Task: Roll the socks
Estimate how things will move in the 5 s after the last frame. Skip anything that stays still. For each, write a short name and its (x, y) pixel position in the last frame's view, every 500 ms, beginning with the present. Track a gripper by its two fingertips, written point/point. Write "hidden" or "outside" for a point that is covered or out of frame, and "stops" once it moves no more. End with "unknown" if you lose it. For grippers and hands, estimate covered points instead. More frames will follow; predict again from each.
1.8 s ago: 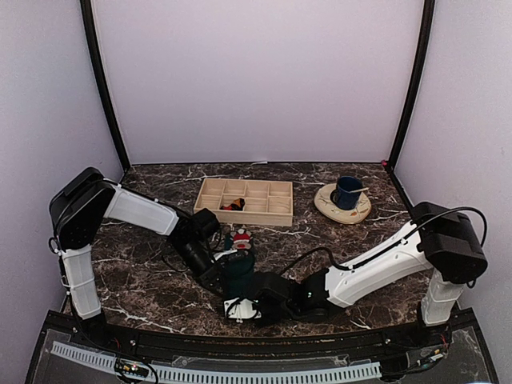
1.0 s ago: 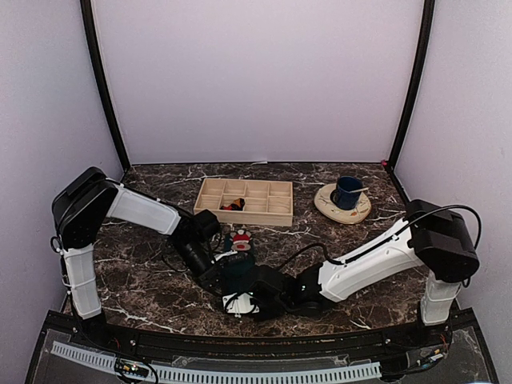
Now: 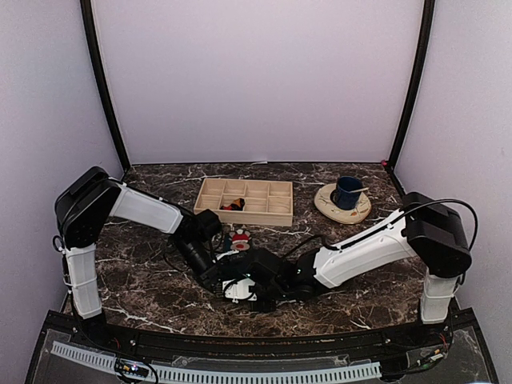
left gripper: (220, 294)/(226, 291) (222, 285)/(227, 282) (223, 276)/(228, 272) (223, 285)/(228, 280) (224, 291)/(229, 283) (226, 299)/(233, 291) (228, 303)/(235, 295) (235, 306)/(242, 299) stops
right gripper: (242, 304)/(241, 295) (246, 301)/(244, 293) (251, 299)/(249, 293) (253, 298)/(249, 293) (253, 298)/(249, 294) (253, 296)/(249, 292) (253, 296)/(249, 292) (253, 297)/(249, 293) (253, 297)/(249, 293) (256, 297)/(251, 292) (263, 295)/(257, 290)

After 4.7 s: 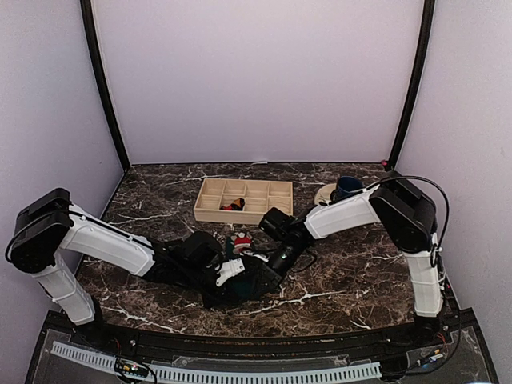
left gripper: (236, 304)/(242, 298) (234, 303)/(240, 298) (233, 302)/(238, 298) (230, 302)/(235, 298) (226, 302)/(231, 299) (224, 304)/(229, 301) (224, 303)/(229, 300) (223, 297)/(228, 293) (223, 290)/(228, 287) (222, 285)/(227, 281) (219, 282)/(224, 277)
right gripper: (258, 297)/(252, 292) (266, 294)/(261, 289) (275, 291)/(270, 286) (279, 291)/(274, 285) (260, 304)/(257, 296) (237, 309)/(236, 298) (235, 308)/(235, 298) (239, 307)/(238, 297) (244, 305)/(242, 296) (247, 302)/(244, 295) (249, 300)/(246, 294)

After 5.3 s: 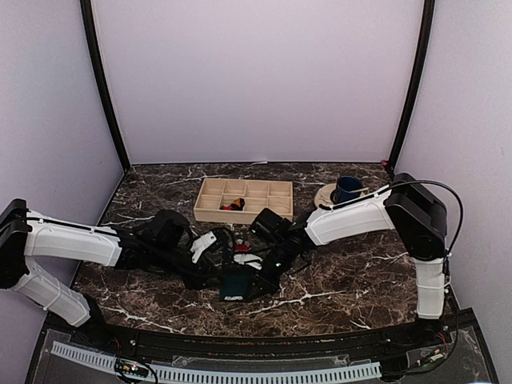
dark green Christmas sock: (236, 274) (237, 276) (237, 278) (238, 278) (238, 279) (238, 279) (238, 280) (238, 280) (238, 282) (238, 286) (236, 289)
left gripper: (218, 284)/(222, 278) (222, 297)/(228, 290) (225, 307)/(232, 300) (228, 312)/(235, 305) (233, 314)/(239, 308) (234, 314)/(240, 308) (235, 313)/(241, 307) (235, 312)/(241, 307) (235, 312)/(240, 307) (232, 313)/(237, 309) (229, 315)/(234, 311)
right gripper: (250, 298)/(246, 294) (253, 300)/(249, 295) (254, 301)/(250, 296) (254, 302)/(250, 297) (254, 302)/(250, 297) (255, 302)/(251, 297) (257, 302)/(252, 297) (259, 302)/(253, 297) (263, 300)/(257, 294) (268, 295)/(262, 290) (270, 295)/(265, 290)

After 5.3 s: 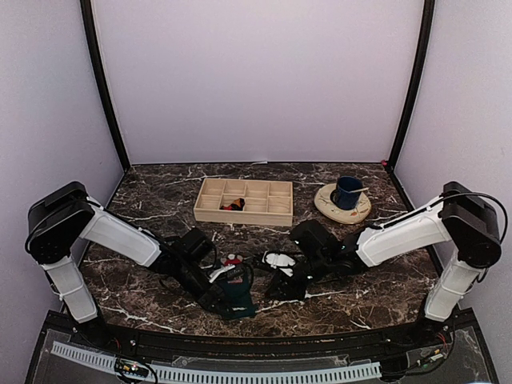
left gripper: (227, 315)/(232, 311) (227, 315)/(232, 311) (226, 315)/(230, 311) (226, 315)/(230, 311) (225, 315)/(230, 311) (224, 313)/(229, 309) (218, 302)/(224, 297) (211, 286)/(216, 281) (204, 288)/(209, 281) (211, 302)/(218, 294) (220, 314)/(227, 306)
right gripper: (270, 300)/(265, 294) (258, 310)/(254, 302) (244, 314)/(242, 304) (242, 315)/(241, 306) (242, 316)/(241, 306) (243, 316)/(241, 306) (245, 314)/(242, 306) (243, 310)/(240, 304) stops

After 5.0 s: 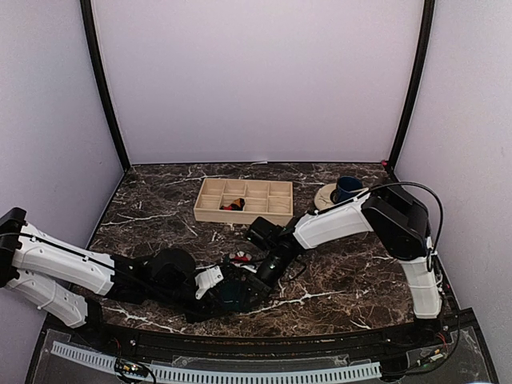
right gripper: (247, 310)/(243, 305) (248, 310)/(244, 305) (248, 310)/(244, 305) (248, 310)/(244, 305) (251, 309)/(245, 303) (255, 304)/(248, 299) (261, 298)/(255, 293) (265, 298)/(260, 292) (255, 311)/(252, 303) (240, 316)/(238, 307) (236, 318)/(235, 308)

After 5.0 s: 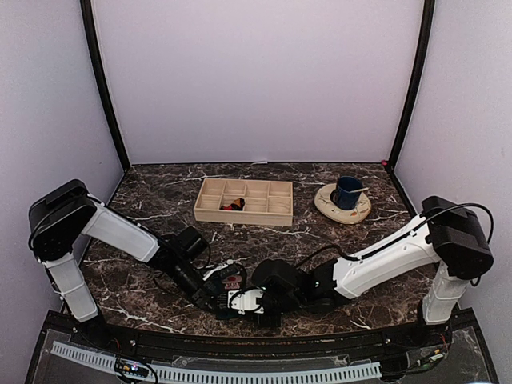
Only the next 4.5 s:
left gripper: (219, 314)/(224, 310) (219, 314)/(224, 310) (219, 314)/(224, 310) (218, 312)/(224, 308) (218, 300)/(223, 295) (213, 297)/(219, 291) (214, 302)/(220, 295) (215, 307)/(222, 299) (220, 316)/(227, 309) (225, 318)/(232, 311)
right gripper: (236, 318)/(235, 308) (237, 318)/(236, 309) (239, 317)/(237, 308) (240, 316)/(238, 308) (244, 313)/(242, 306) (246, 311)/(242, 305) stops

